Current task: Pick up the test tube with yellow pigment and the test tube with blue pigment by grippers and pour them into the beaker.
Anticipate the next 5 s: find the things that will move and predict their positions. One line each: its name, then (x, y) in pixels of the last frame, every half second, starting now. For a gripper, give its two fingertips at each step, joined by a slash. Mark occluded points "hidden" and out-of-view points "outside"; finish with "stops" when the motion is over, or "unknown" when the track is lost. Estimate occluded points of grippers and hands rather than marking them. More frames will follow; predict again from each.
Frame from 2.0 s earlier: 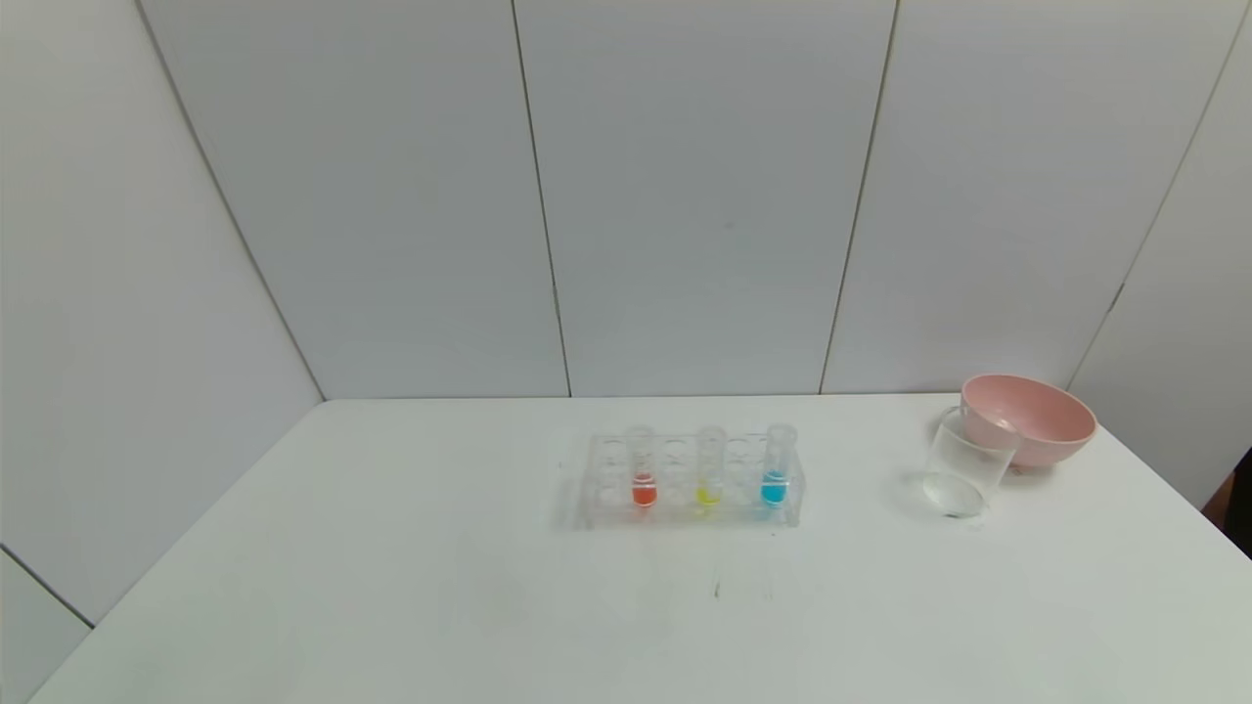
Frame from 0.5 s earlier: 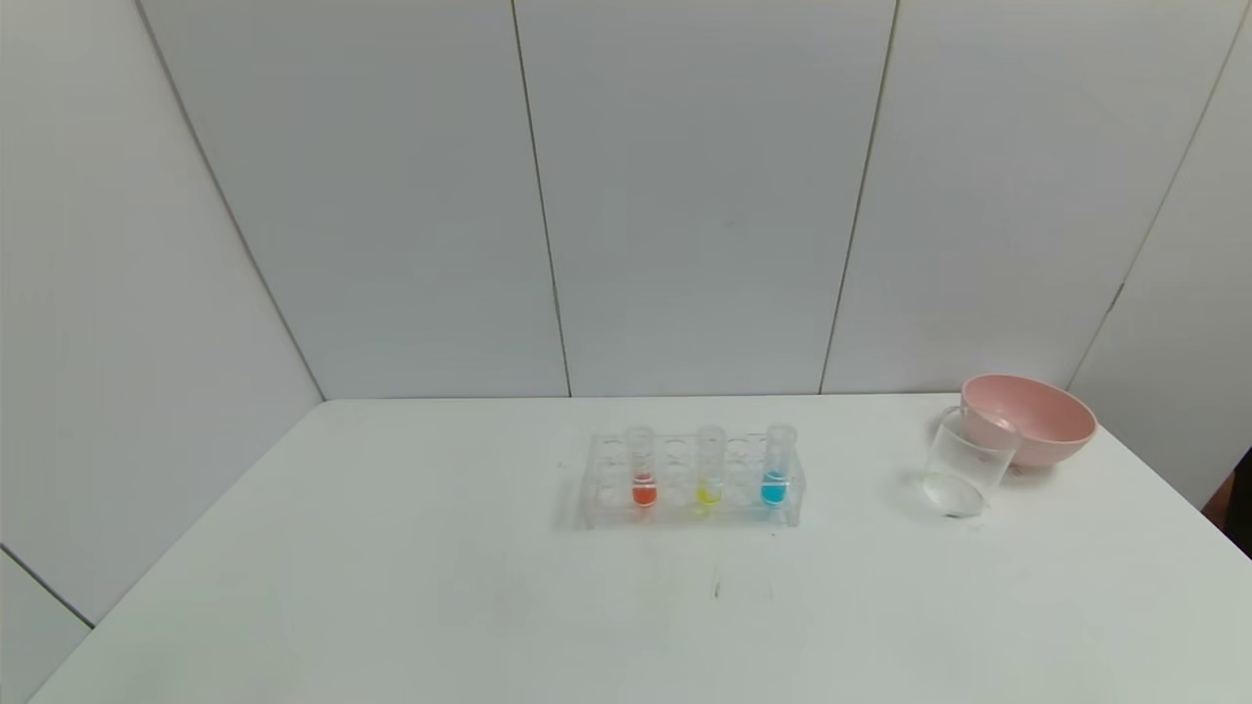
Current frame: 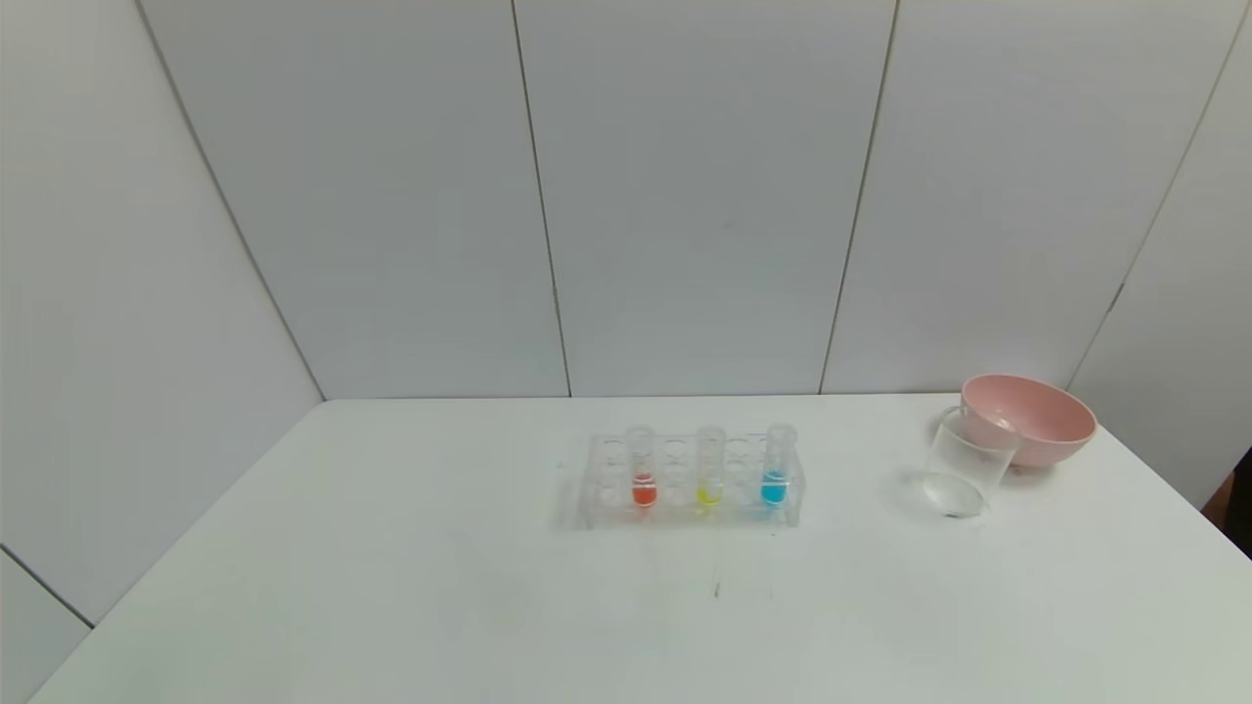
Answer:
robot's right gripper: outside (1215, 478)/outside (1099, 432)/(1213, 436) (988, 423)/(1093, 425) (853, 460)/(957, 454) (711, 509)/(820, 492) (656, 546)/(766, 525) (659, 528)/(765, 512) (658, 495)/(757, 483) (656, 468)/(750, 458) (657, 450)/(745, 444)

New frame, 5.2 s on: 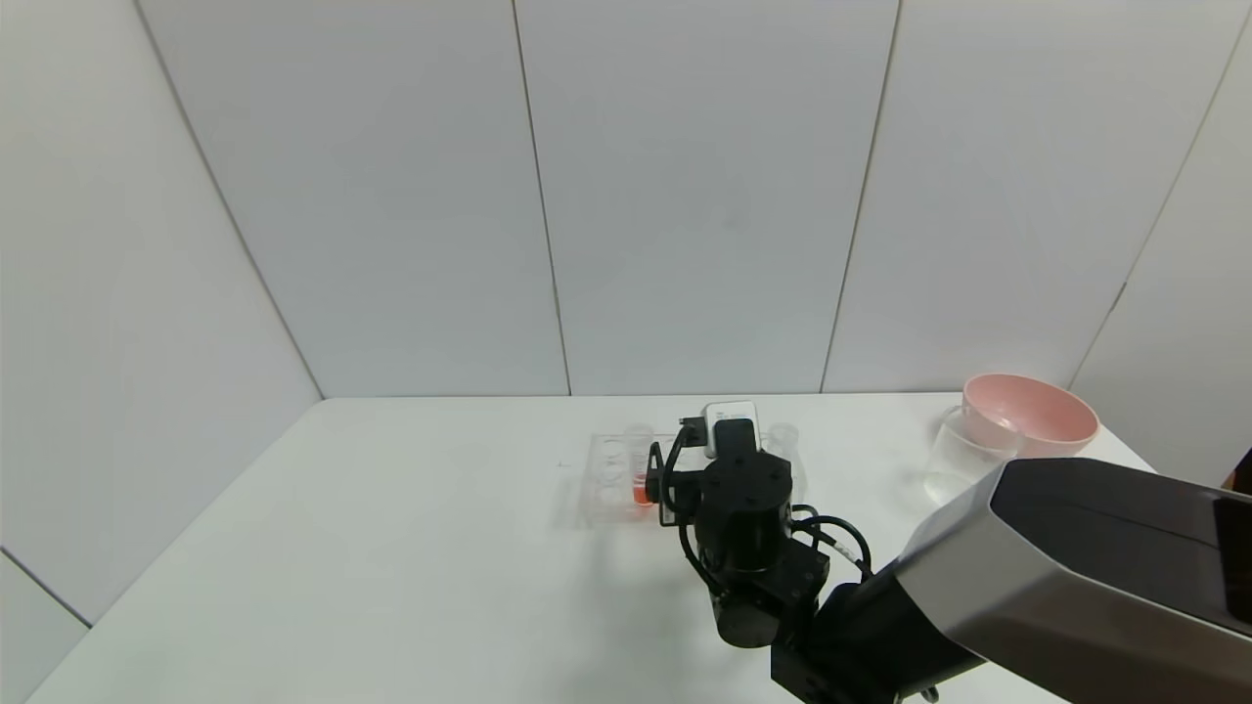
robot's right gripper: (656, 443)/(744, 438) (658, 435)/(742, 431) (659, 435)/(741, 430) (678, 432)/(727, 430) (691, 434)/(716, 433) (690, 433)/(715, 432) (689, 407)/(716, 405) (688, 380)/(715, 378) (691, 377)/(719, 375) (705, 380)/(734, 374) (802, 404)/(822, 392)

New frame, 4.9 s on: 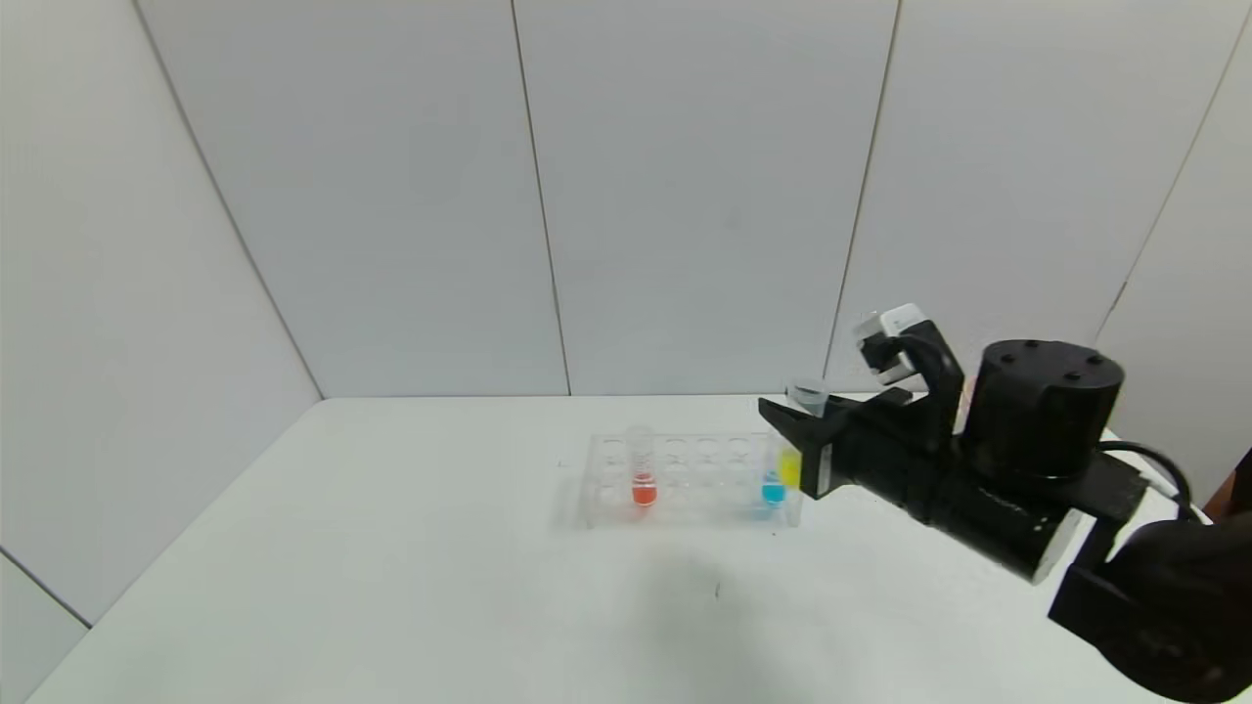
test tube with yellow pigment: (800, 436) (969, 442) (1079, 392) (1087, 374) (1077, 380) (1089, 382) (1084, 386) (1083, 390) (1092, 394) stops
robot's right gripper: (765, 400)/(789, 390) (933, 412)/(942, 399) (1051, 369)/(1058, 354) (1049, 349)/(1057, 335) (1035, 372)/(1042, 355) (1044, 382)/(1048, 362) (1037, 388)/(1040, 367) (1040, 395)/(1042, 374) (1053, 407)/(1053, 385) (1049, 411)/(1049, 388) (1044, 414)/(1044, 391)

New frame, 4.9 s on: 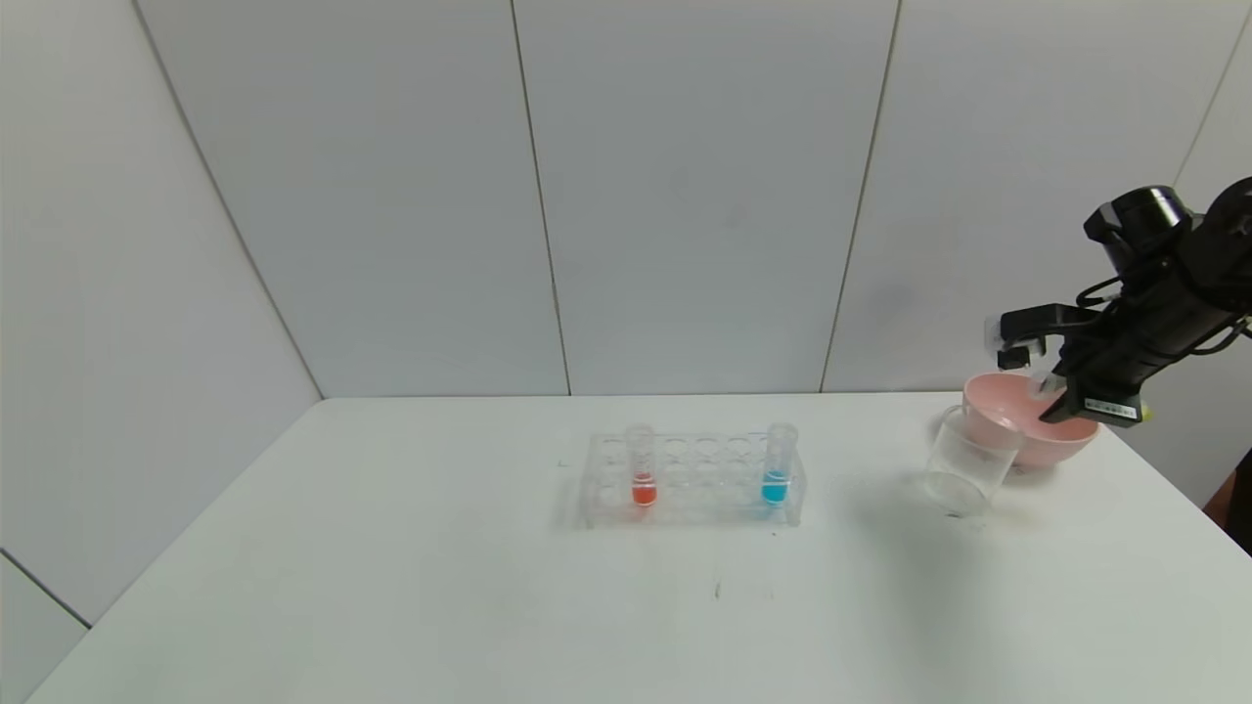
test tube with yellow pigment: (1092, 395) (1093, 399) (1093, 398) (1093, 396) (1093, 394) (1090, 391) (1095, 383) (1055, 361) (1000, 309) (1034, 312) (1096, 343)
robot's right gripper: (1045, 413)/(1045, 390) (1051, 416)/(1050, 392) (1059, 415)/(1056, 391) (1053, 415)/(1051, 391) (1062, 413)/(1058, 388) (1047, 413)/(1042, 388) (1055, 408)/(1047, 382) (1018, 373)/(1016, 347) (951, 299)/(965, 286) (987, 268)/(1005, 262) (1078, 309)/(1099, 305)

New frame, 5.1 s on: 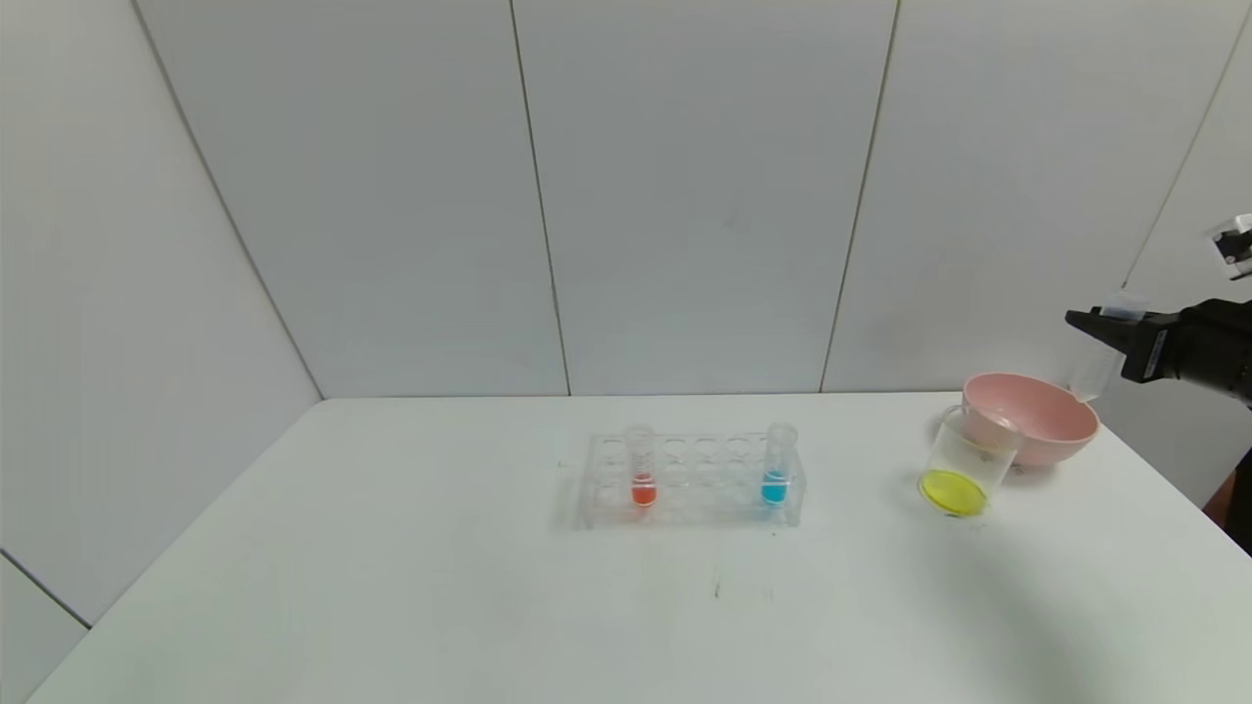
test tube with yellow pigment: (1105, 348) (1067, 359) (1044, 382) (1023, 406) (1013, 418) hidden hidden hidden (1013, 418) stops
robot's right gripper: (1078, 314)/(1098, 310) (1046, 327)/(1067, 323) (1018, 333)/(1037, 331) (999, 333)/(1040, 331) (967, 325)/(1024, 323) (923, 335)/(988, 334) (861, 366)/(940, 363) (834, 439)/(930, 430) (787, 494)/(888, 482) (760, 481)/(854, 471) (743, 443)/(832, 436)

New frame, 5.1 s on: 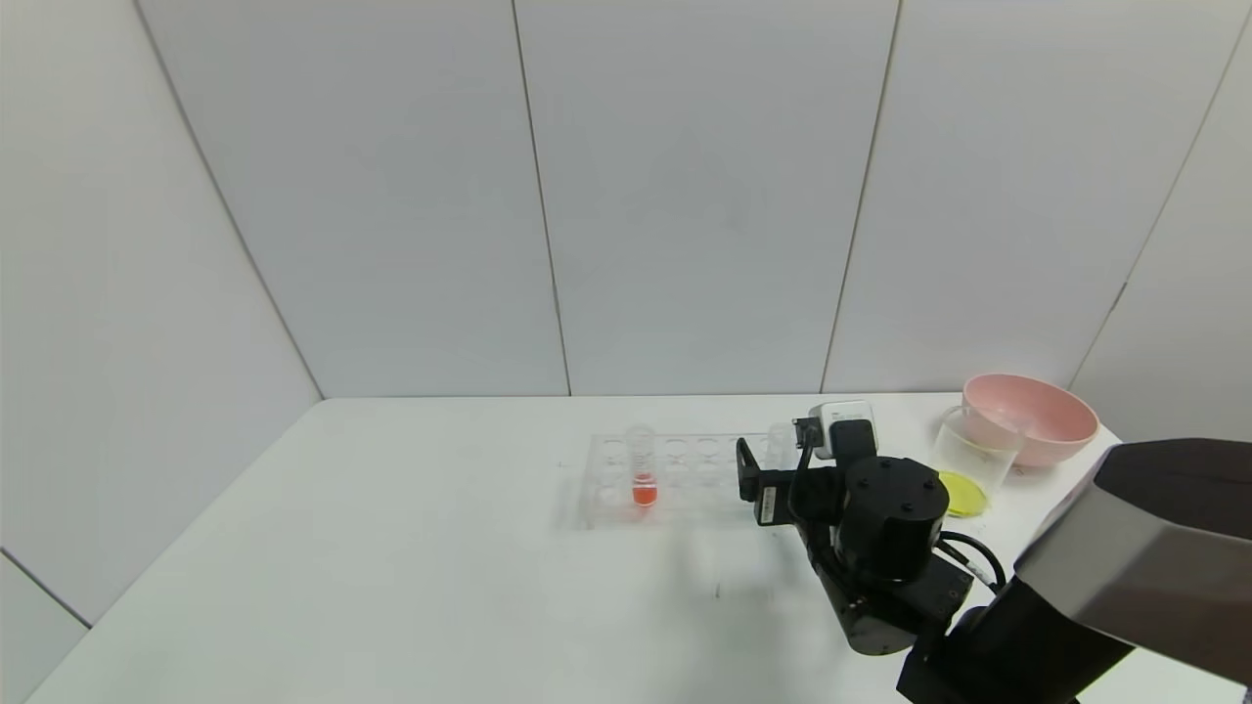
test tube with blue pigment: (777, 469) (777, 469) (777, 469) (777, 469) (777, 469) (778, 462) (784, 441) (794, 424) (804, 417) (885, 418) (1004, 418)
robot's right gripper: (743, 441)/(831, 435) (740, 444)/(826, 435) (737, 436)/(823, 429) (737, 434)/(816, 427) (763, 433)/(787, 431) (765, 429)/(787, 427) (773, 400)/(797, 398) (780, 382)/(804, 381) (794, 374)/(819, 371) (871, 379)/(892, 373) (991, 378)/(1008, 372)

